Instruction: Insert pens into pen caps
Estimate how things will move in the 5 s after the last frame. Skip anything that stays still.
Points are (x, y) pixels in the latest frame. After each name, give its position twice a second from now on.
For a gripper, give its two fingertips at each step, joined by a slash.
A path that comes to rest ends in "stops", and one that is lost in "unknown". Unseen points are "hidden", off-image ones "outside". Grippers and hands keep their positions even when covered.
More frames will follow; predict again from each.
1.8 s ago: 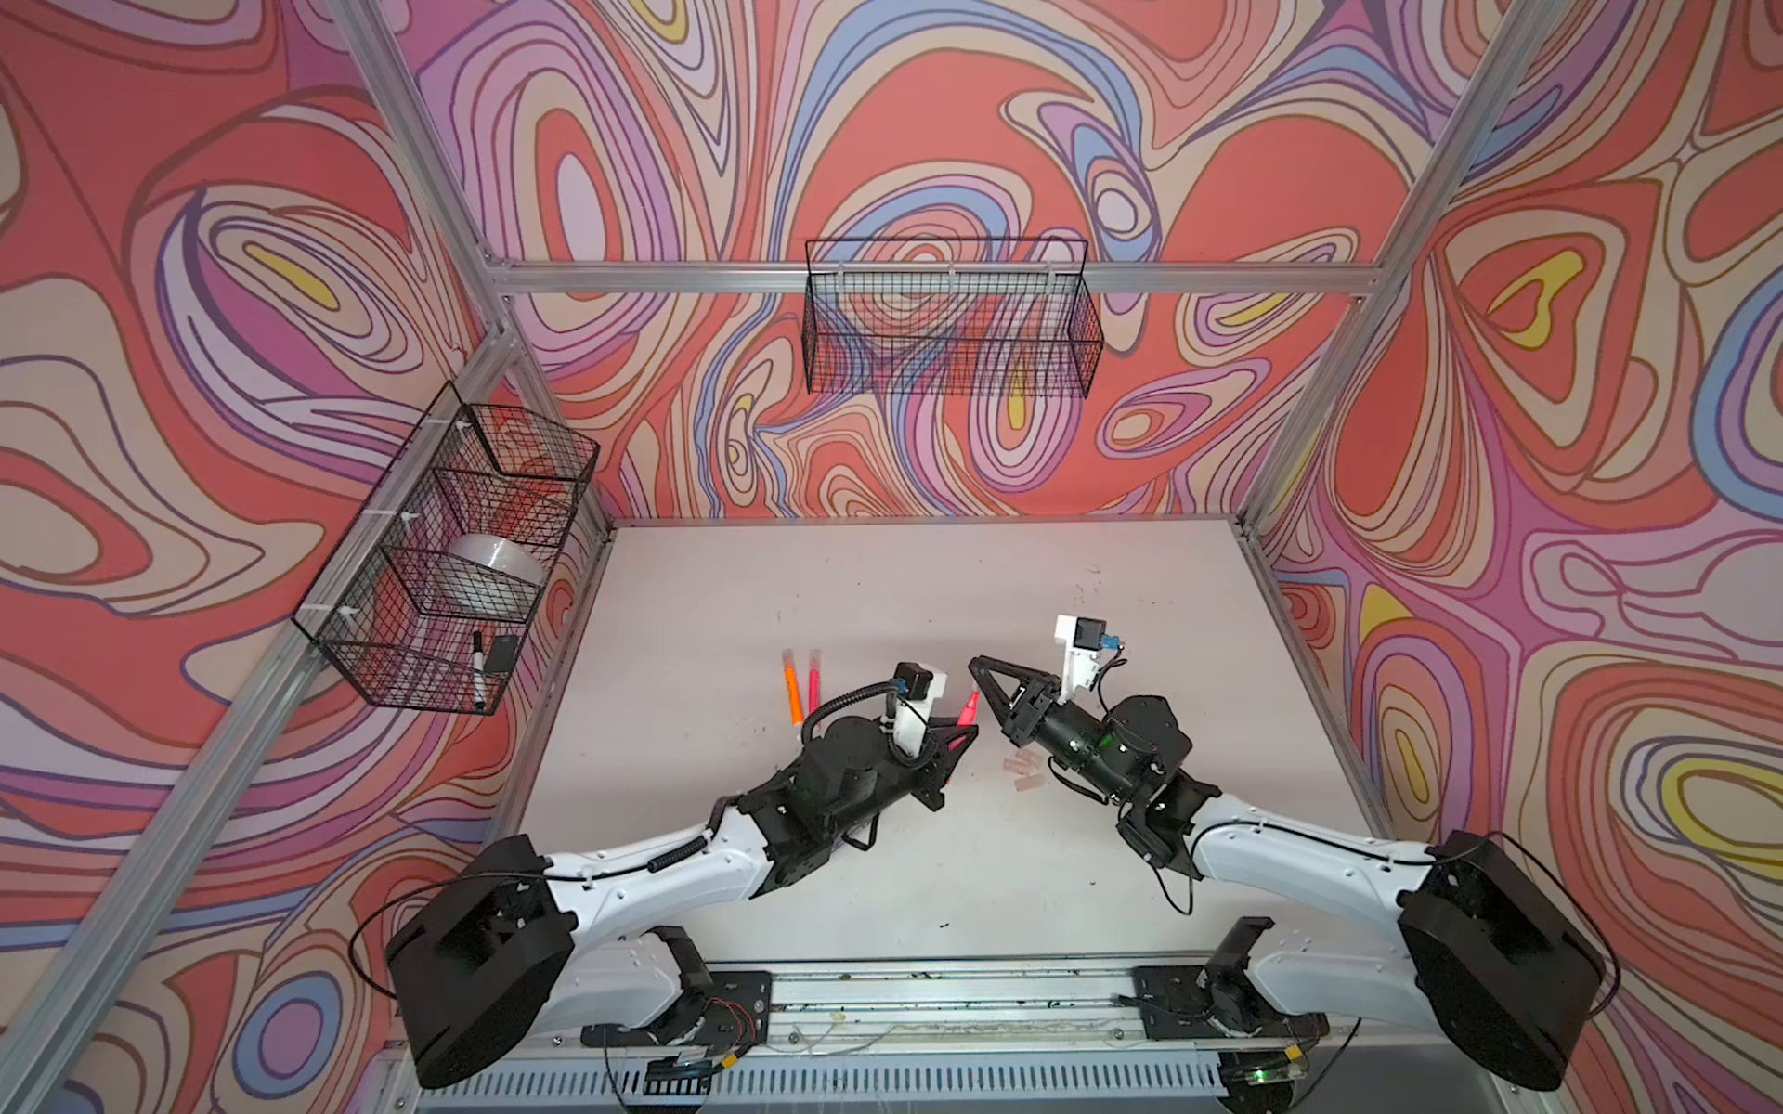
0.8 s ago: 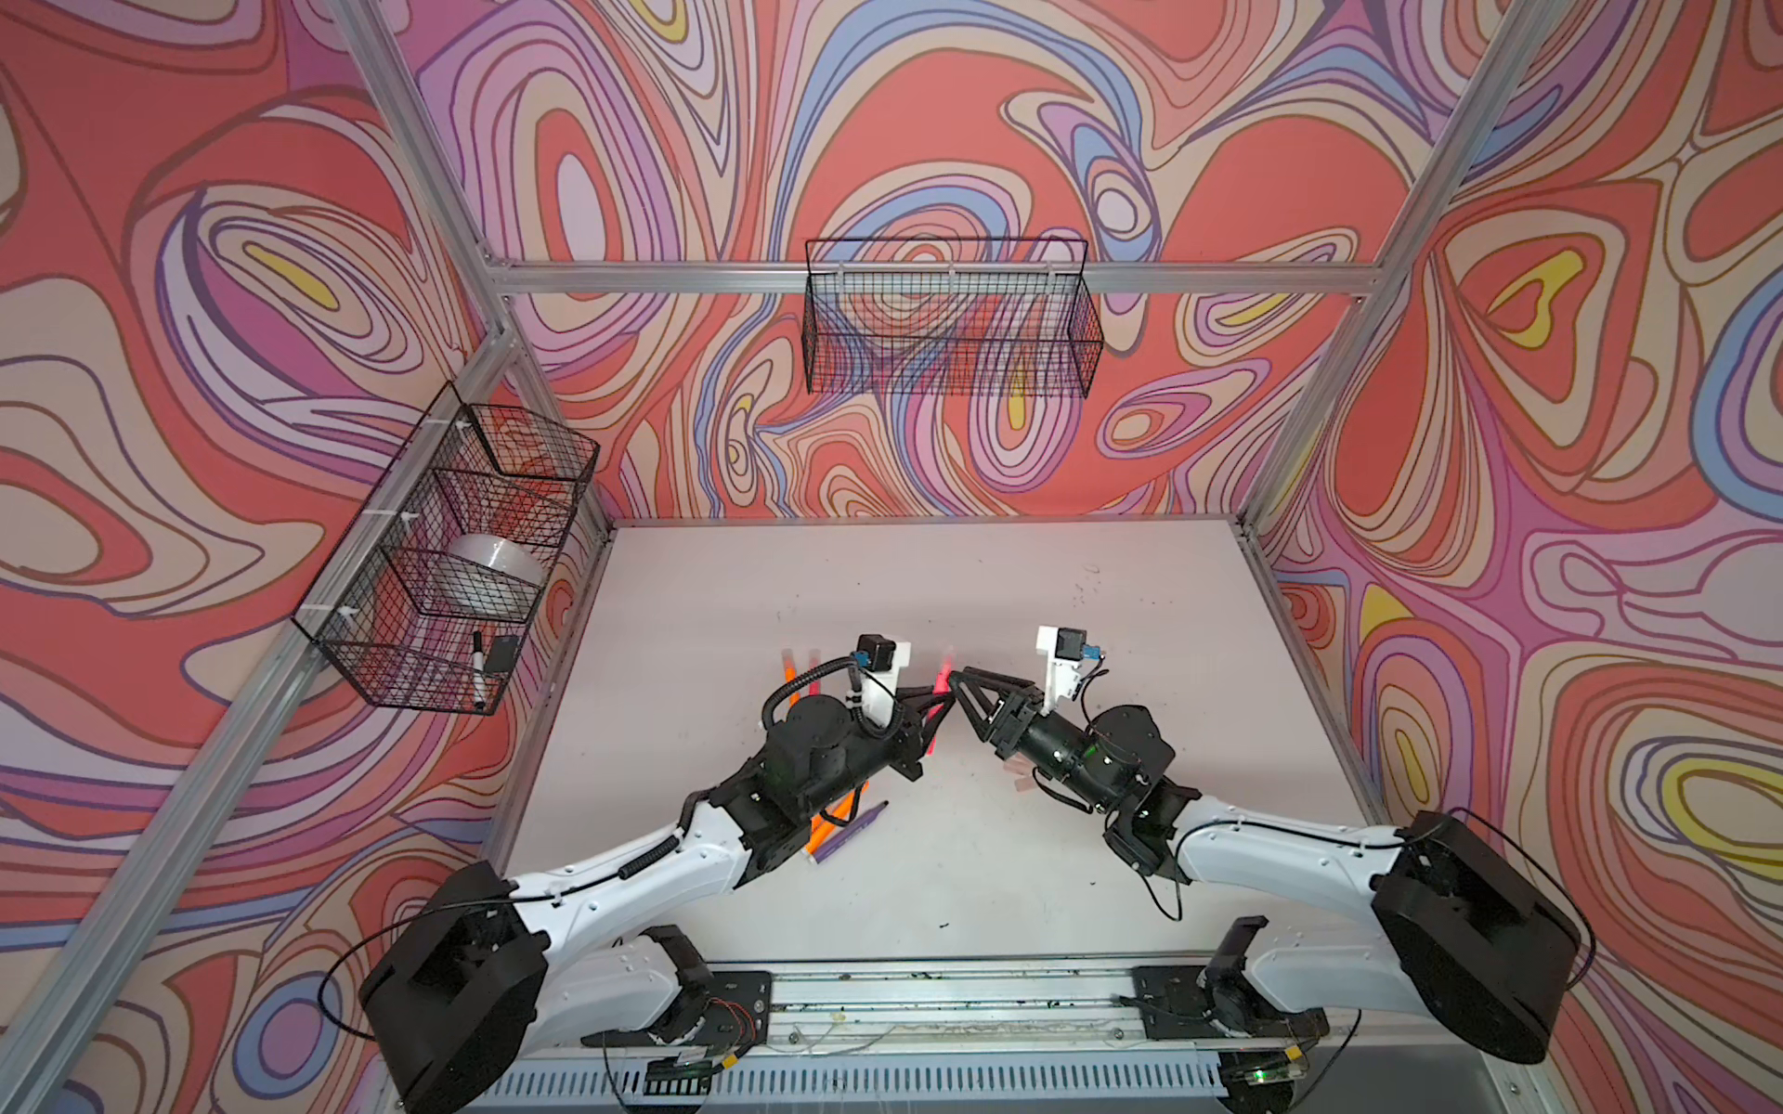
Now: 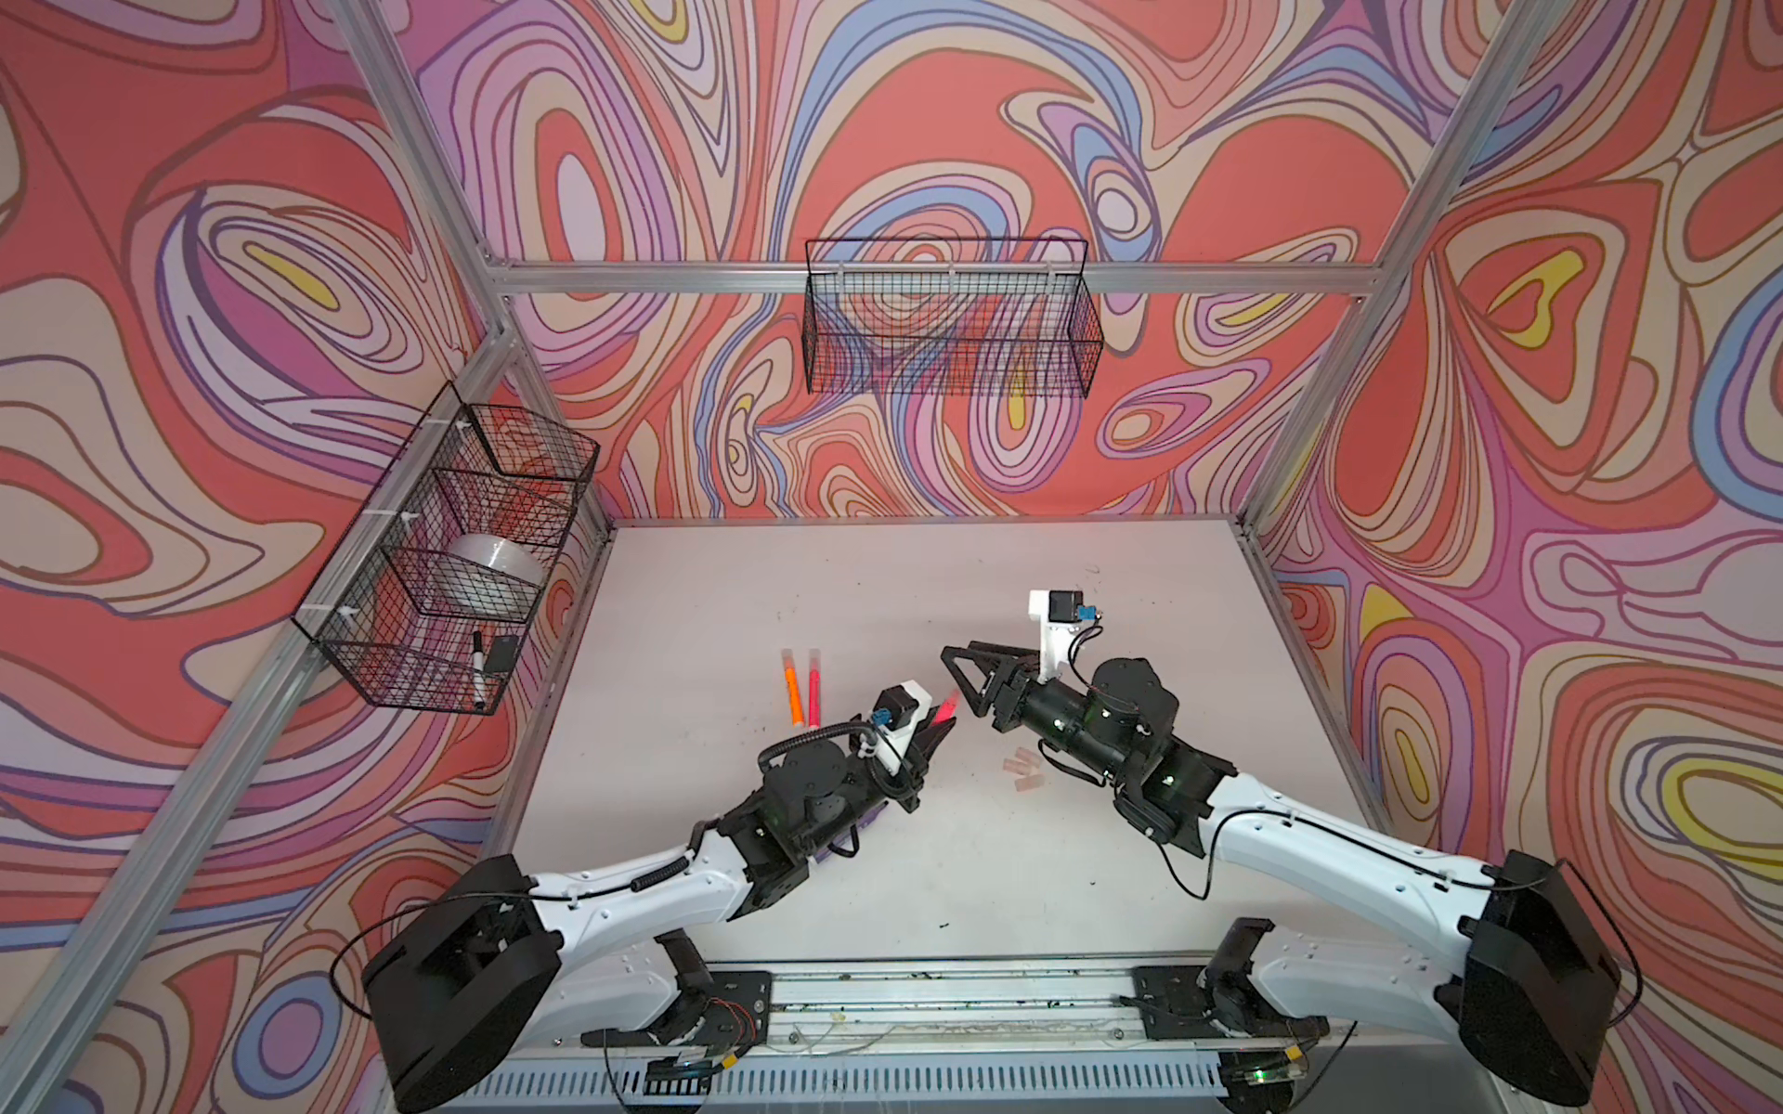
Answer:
pink pen: (933, 721) (933, 721) (944, 710) hidden (919, 724) (914, 732) (907, 712) (902, 729) (899, 758) (895, 747) (892, 736)
robot's left gripper: (945, 713)/(953, 720) (945, 708)/(952, 715) (951, 698)/(959, 705) (937, 705)/(945, 712) (929, 710)/(936, 716) (925, 711)/(931, 717) (909, 693)/(916, 700) (908, 720)/(915, 727) (906, 739)/(912, 745) (893, 723)/(900, 729) (887, 717)/(894, 724)
robot's right gripper: (944, 651)/(967, 646) (941, 660)/(949, 658) (950, 658)/(955, 657) (943, 670)/(949, 670) (926, 672)/(931, 671) (921, 673)/(925, 672) (913, 666)/(918, 667) (913, 691)/(918, 692) (909, 709)/(914, 709) (900, 697)/(905, 698) (893, 697)/(899, 697)

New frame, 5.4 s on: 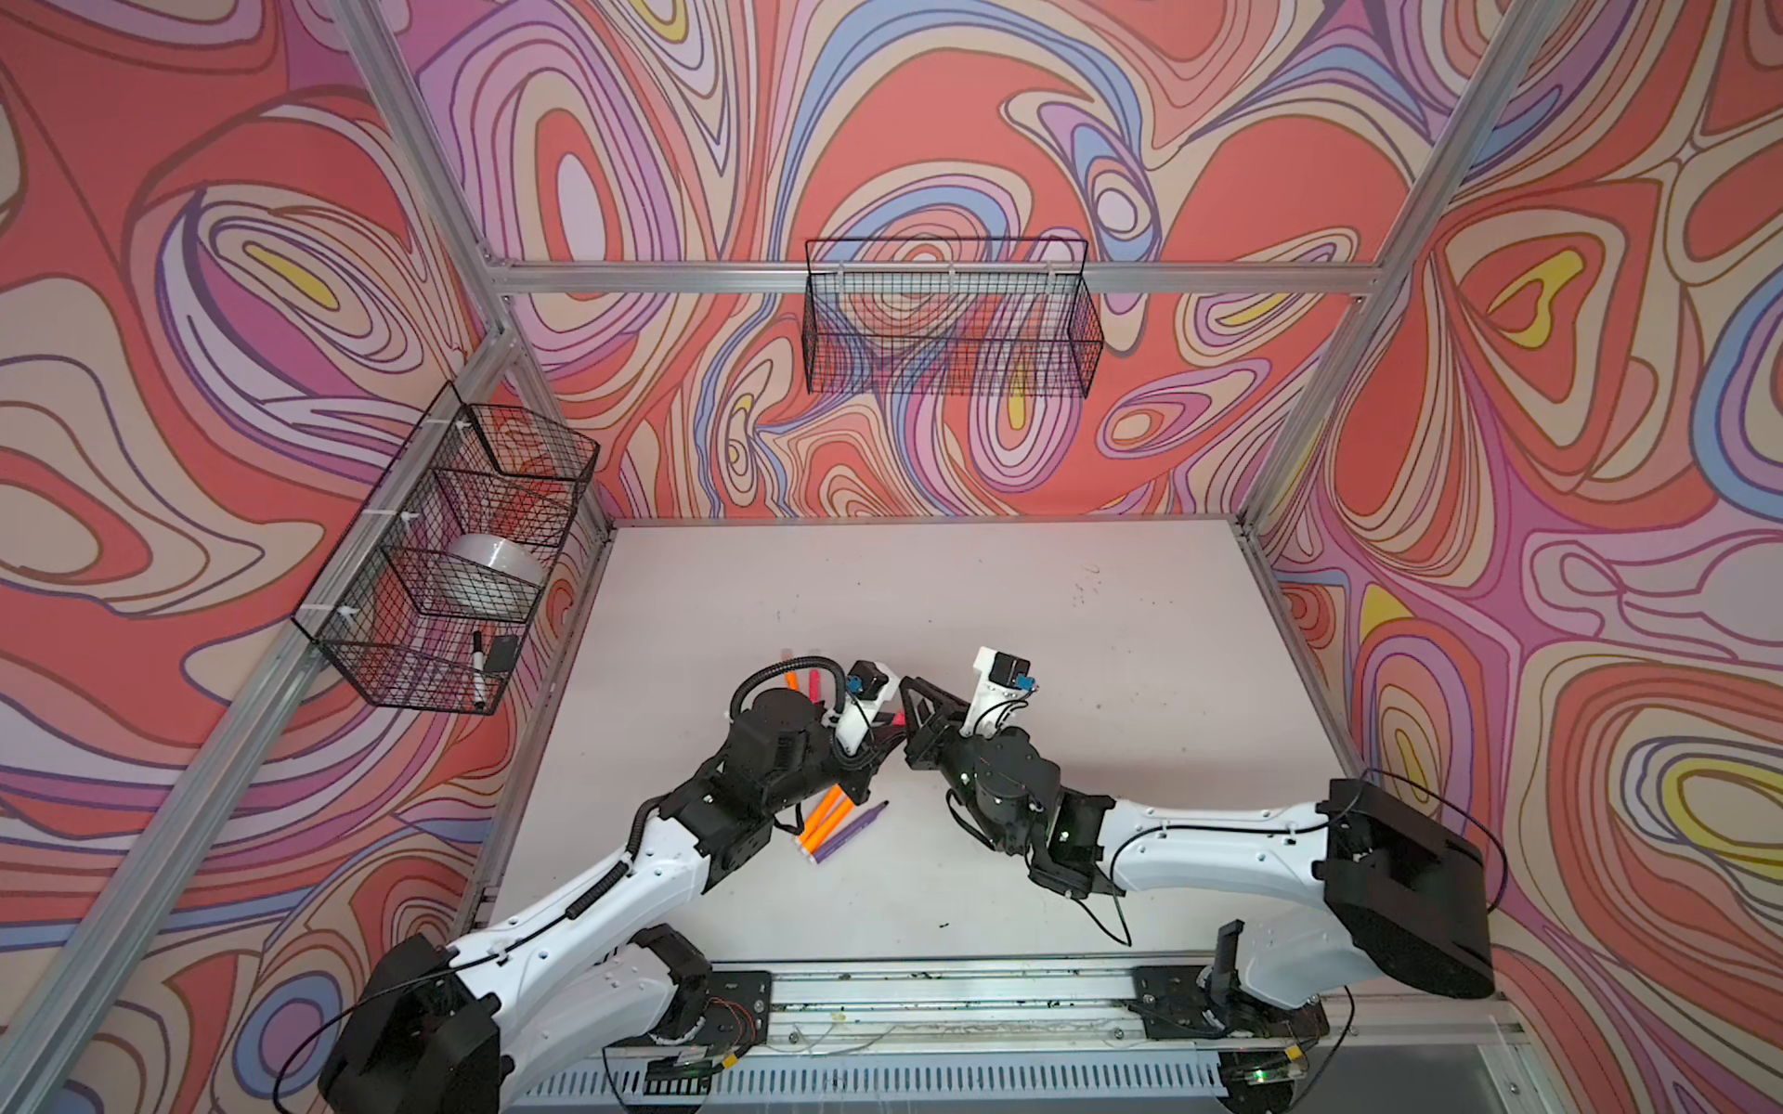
pink pen: (889, 727) (866, 685) (850, 641) (850, 680) (850, 696) stops
translucent pen cap: hidden hidden (847, 615) hidden hidden hidden hidden (855, 666) stops
robot's left gripper: (897, 713)/(904, 720) (881, 664)/(889, 670) (851, 637)/(860, 638) (849, 674)/(858, 674) (849, 687)/(857, 687) (838, 691)/(859, 691) (825, 701)/(857, 702) (842, 791)/(875, 800) (839, 830)/(869, 839) (850, 810)/(881, 821) (850, 823)/(879, 835)
robot's right gripper: (902, 689)/(907, 690) (881, 692)/(905, 687) (893, 714)/(943, 696) (927, 723)/(980, 711) (931, 724)/(985, 714) (929, 724)/(983, 714) (929, 729)/(979, 720) (931, 768)/(973, 762) (886, 742)/(926, 746) (861, 731)/(911, 743) (986, 736)/(1031, 748)

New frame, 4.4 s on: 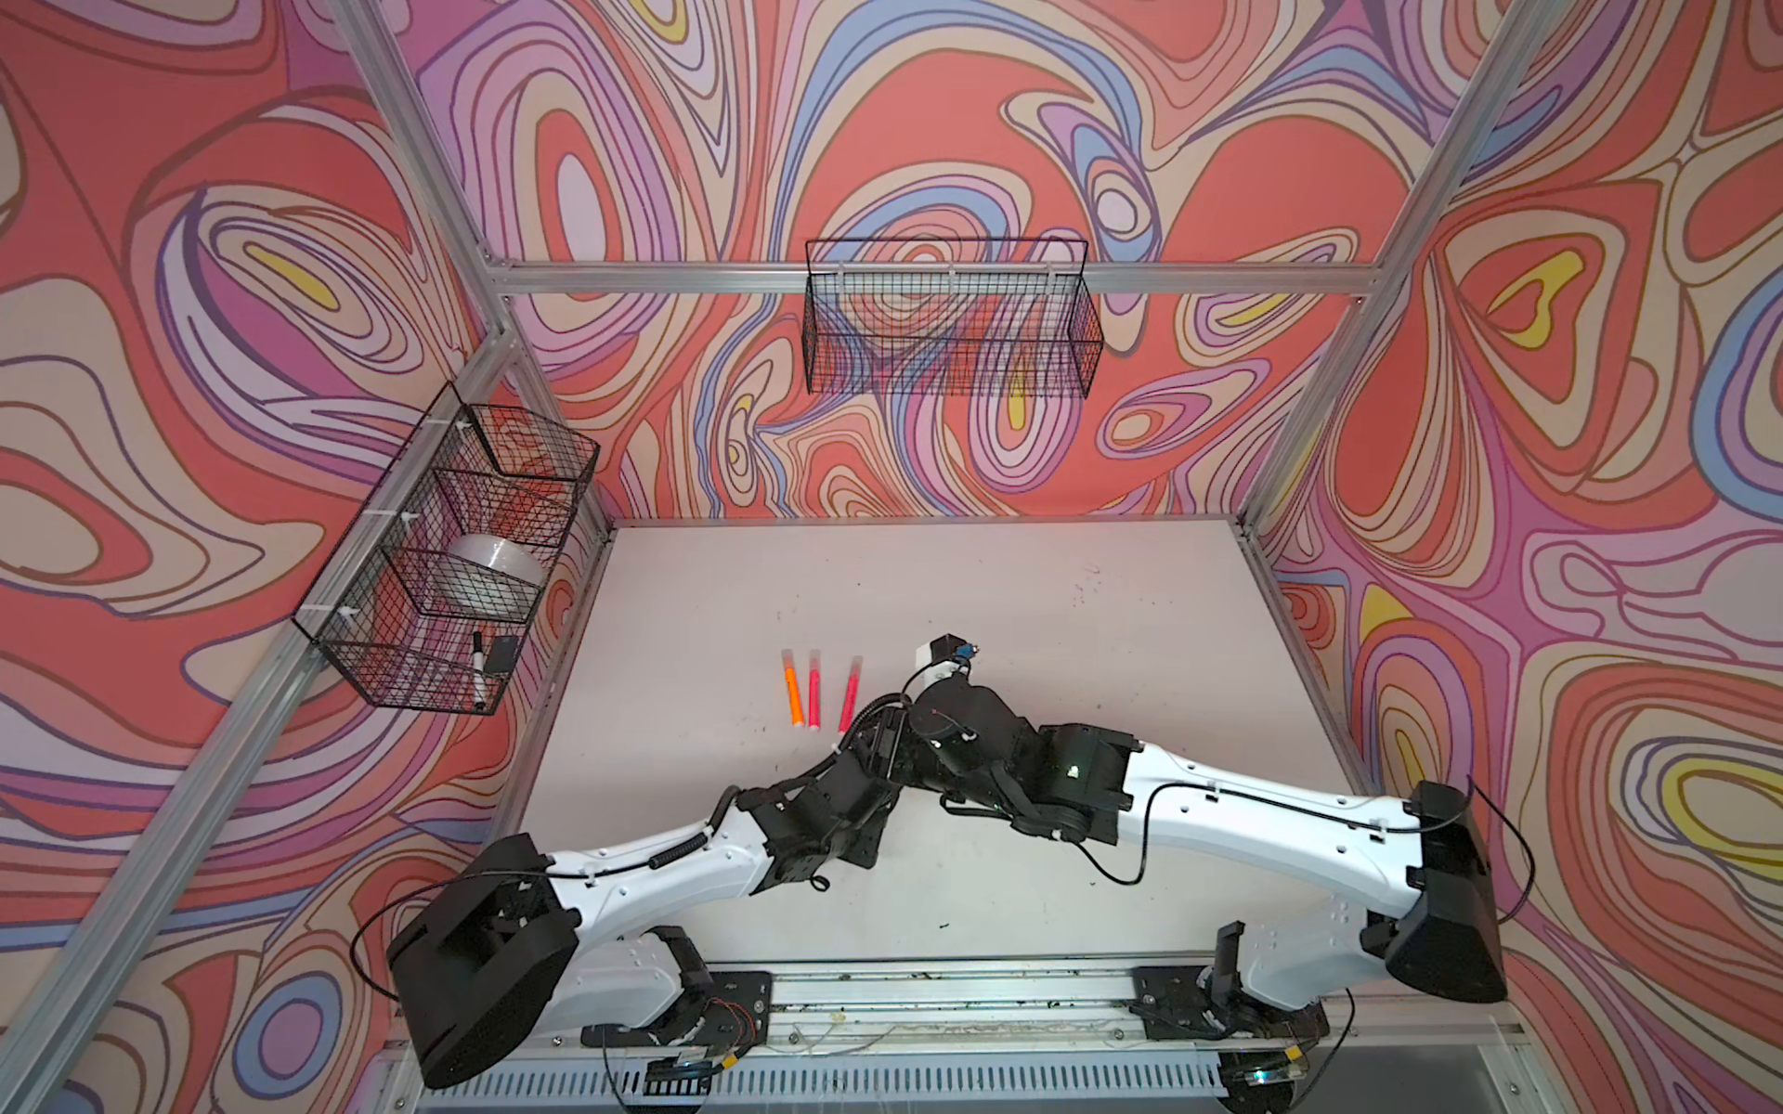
robot's left gripper: (848, 813)/(878, 823) (850, 819)/(880, 831) (861, 828)/(874, 834) (863, 828)/(878, 835) (871, 826)/(879, 830) (900, 785)/(909, 789) (954, 736)/(962, 742) (957, 745)/(964, 752) (953, 748)/(961, 756) stops
robot's right gripper: (850, 731)/(887, 740) (973, 739)/(1018, 751) (988, 737)/(1040, 747) (996, 735)/(1049, 746) (1005, 730)/(1060, 744) (994, 741)/(1050, 749) (945, 741)/(982, 741) (945, 728)/(962, 729) (947, 726)/(953, 727) stops

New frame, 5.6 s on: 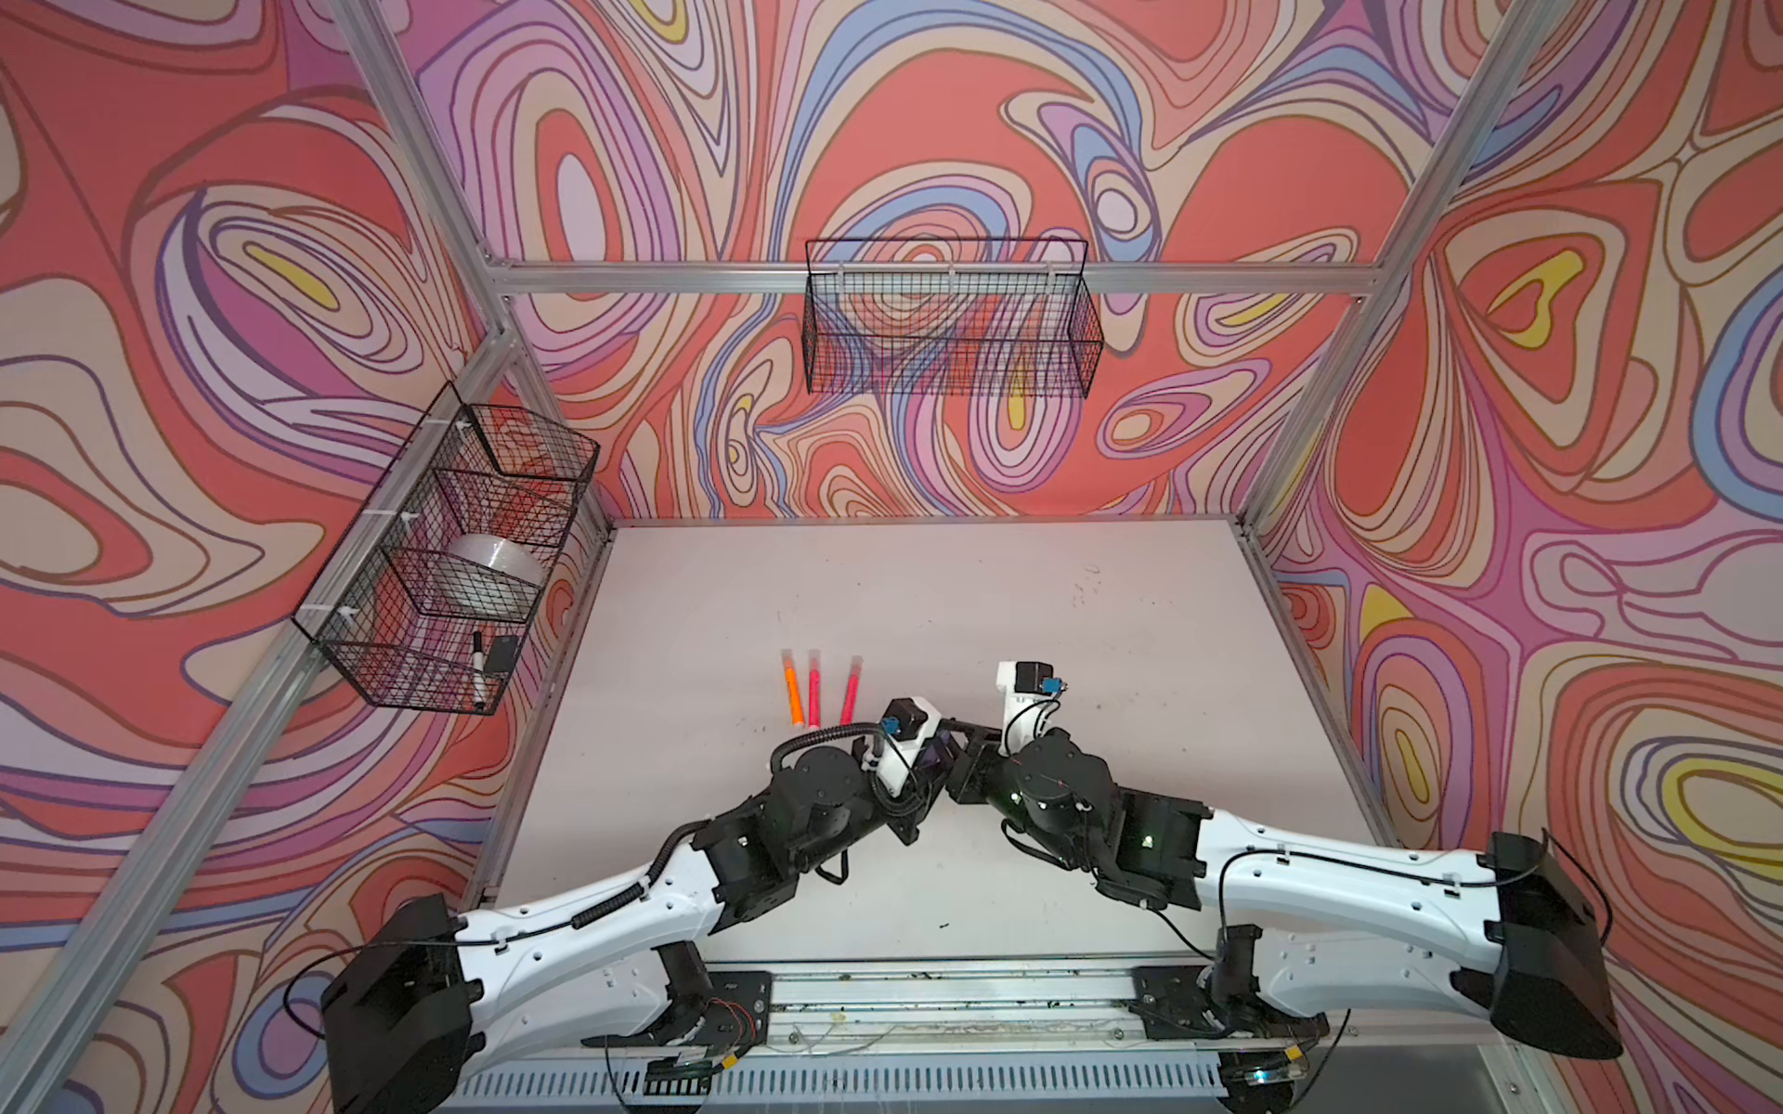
purple pen: (942, 752) (921, 729) (885, 717) stops
robot's left gripper: (945, 742)/(962, 760) (938, 739)/(946, 746) (890, 711)/(899, 715) (893, 725)/(901, 729) stops
robot's right gripper: (930, 724)/(936, 725) (920, 729)/(954, 731) (988, 735)/(1035, 743) (1001, 755)/(1051, 768) (1003, 763)/(1047, 776) (1018, 774)/(1044, 782) (1032, 780)/(1047, 784) (1029, 783)/(1053, 791) stops

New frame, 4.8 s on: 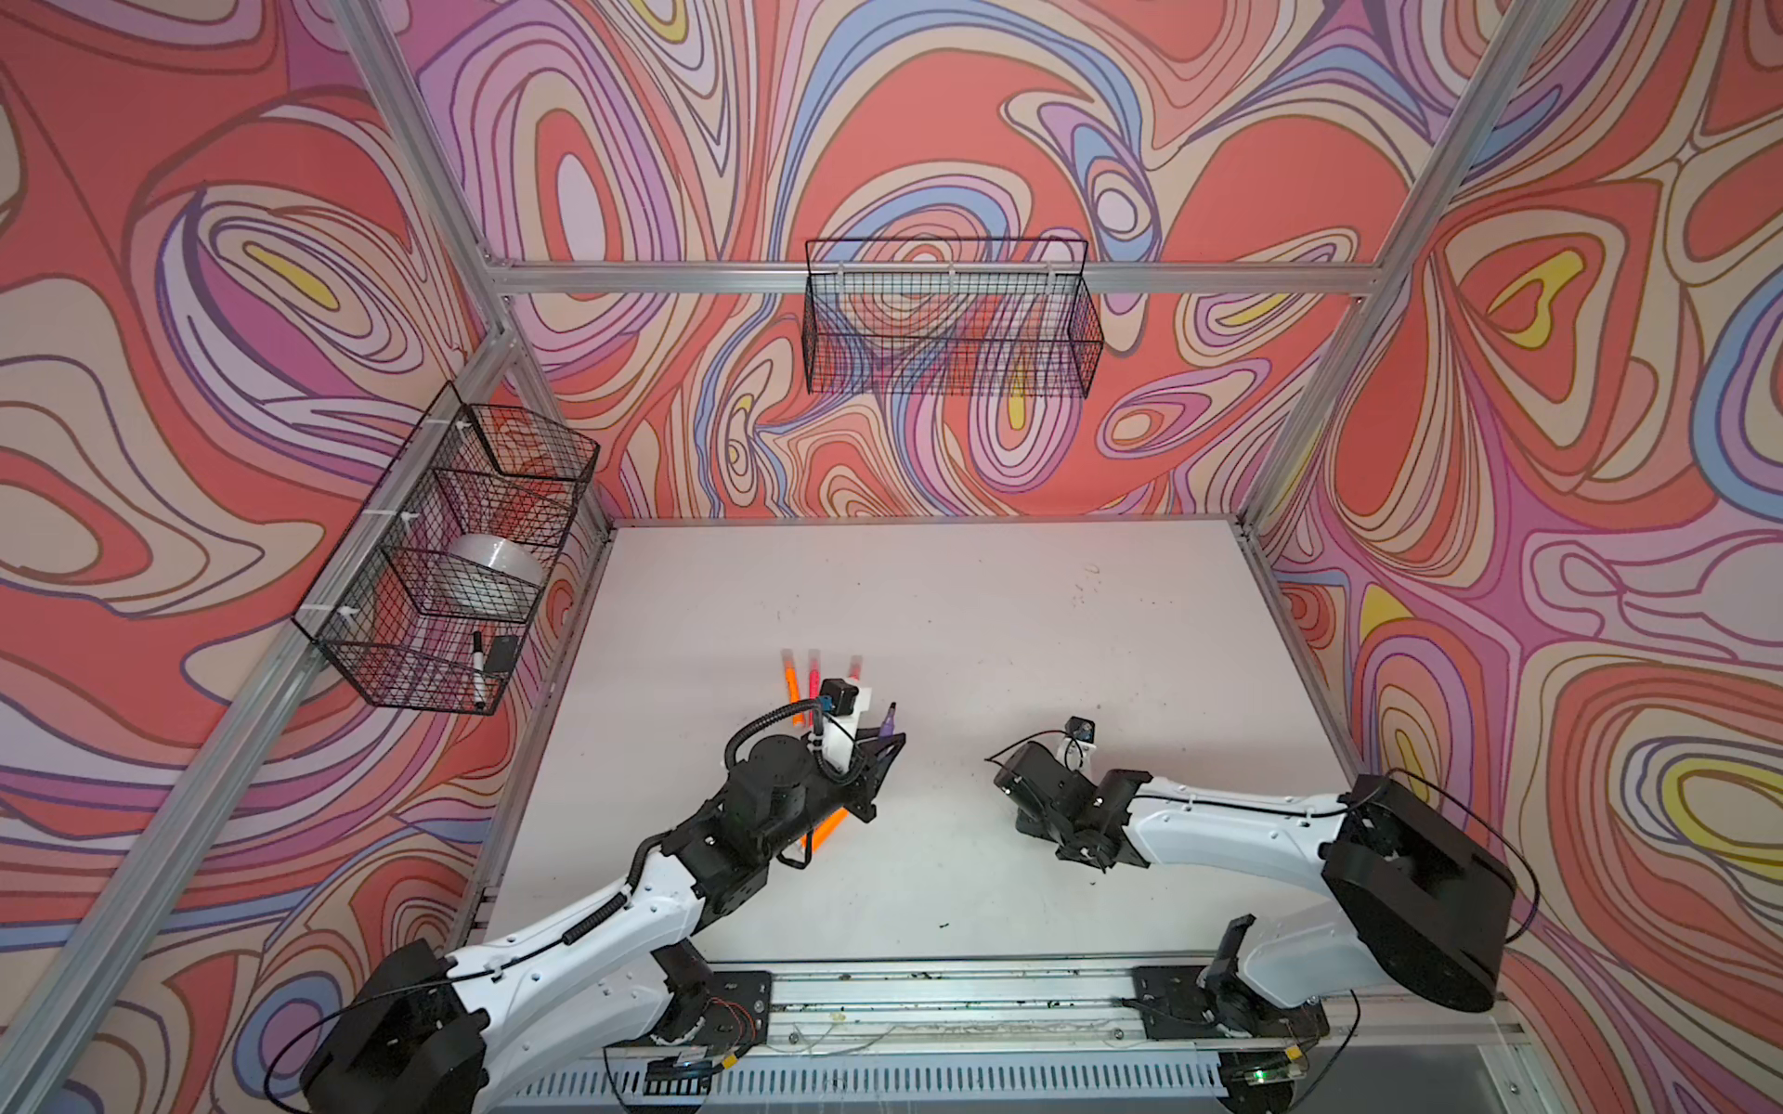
purple pen: (886, 730) (886, 730) (890, 734) (918, 758) (934, 757) (944, 749) (943, 744) stops
robot's left gripper: (894, 733)/(902, 737) (893, 733)/(901, 738) (899, 738)/(907, 743) (929, 756)/(936, 762) (956, 770)/(962, 778) (957, 749)/(965, 756) (957, 742)/(965, 749) (956, 740)/(964, 747) (955, 735)/(962, 741) (956, 724)/(963, 730) (953, 718)/(960, 723)
robot's right gripper: (1039, 803)/(1056, 807) (1039, 795)/(1049, 797) (1041, 795)/(1049, 797) (1018, 708)/(1024, 709) (997, 654)/(1002, 655) (972, 663)/(976, 663) (957, 677)/(961, 677) (956, 681)/(959, 680) (953, 681)/(957, 681) (950, 683)/(954, 683) (946, 705)/(957, 702)

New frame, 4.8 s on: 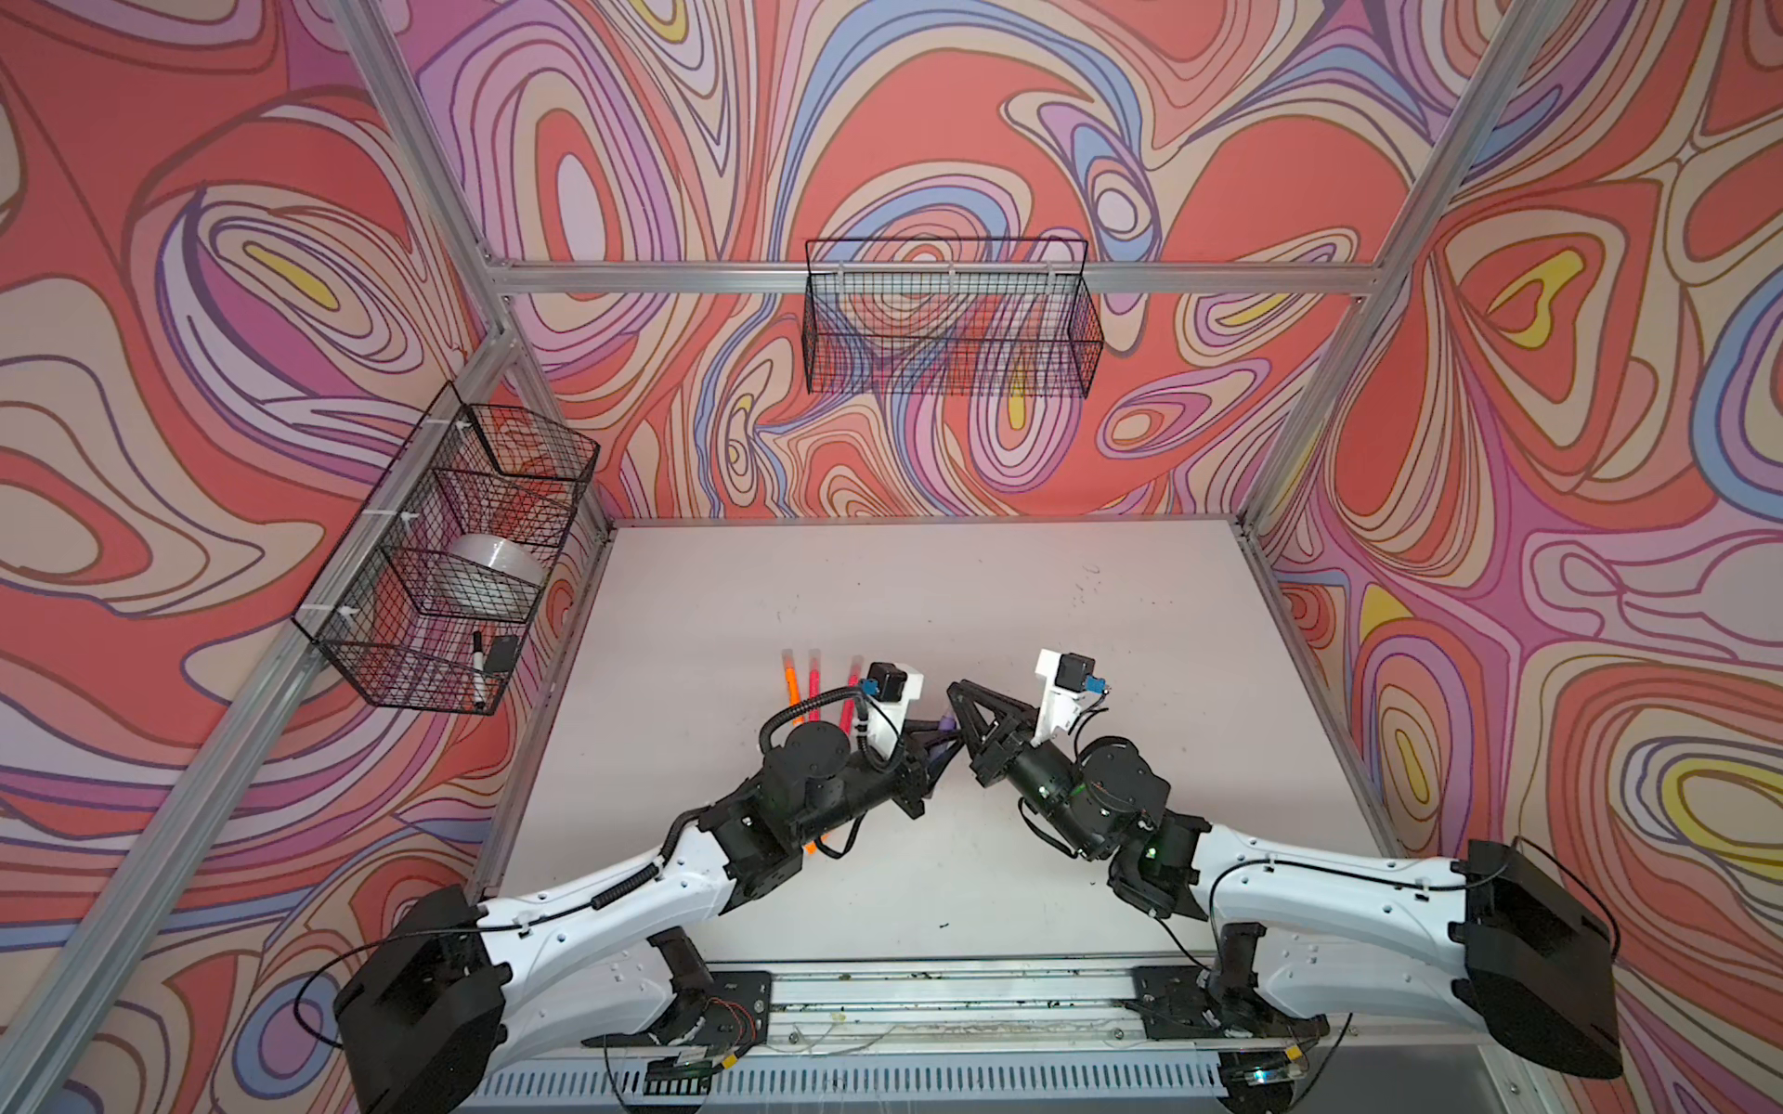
purple pen: (942, 732) (934, 734) (927, 735) (926, 735) (928, 735) (927, 737) (917, 743) (909, 746) (903, 746) (872, 674) (883, 688)
robot's left gripper: (957, 726)/(964, 732) (947, 715)/(954, 721) (948, 724)/(955, 732) (948, 724)/(955, 733) (949, 724)/(956, 733) (941, 727)/(948, 736) (939, 726)/(945, 734) (935, 731)/(940, 739) (930, 726)/(935, 735) (886, 662)/(894, 668) (891, 681)/(900, 682)
robot's right gripper: (951, 689)/(955, 688) (959, 713)/(982, 703) (933, 675)/(959, 668) (923, 686)/(940, 681) (927, 685)/(935, 683) (930, 695)/(935, 694) (930, 694)/(935, 693) (918, 697)/(922, 696) (914, 693)/(919, 691) (905, 747)/(934, 726) (932, 752)/(973, 732)

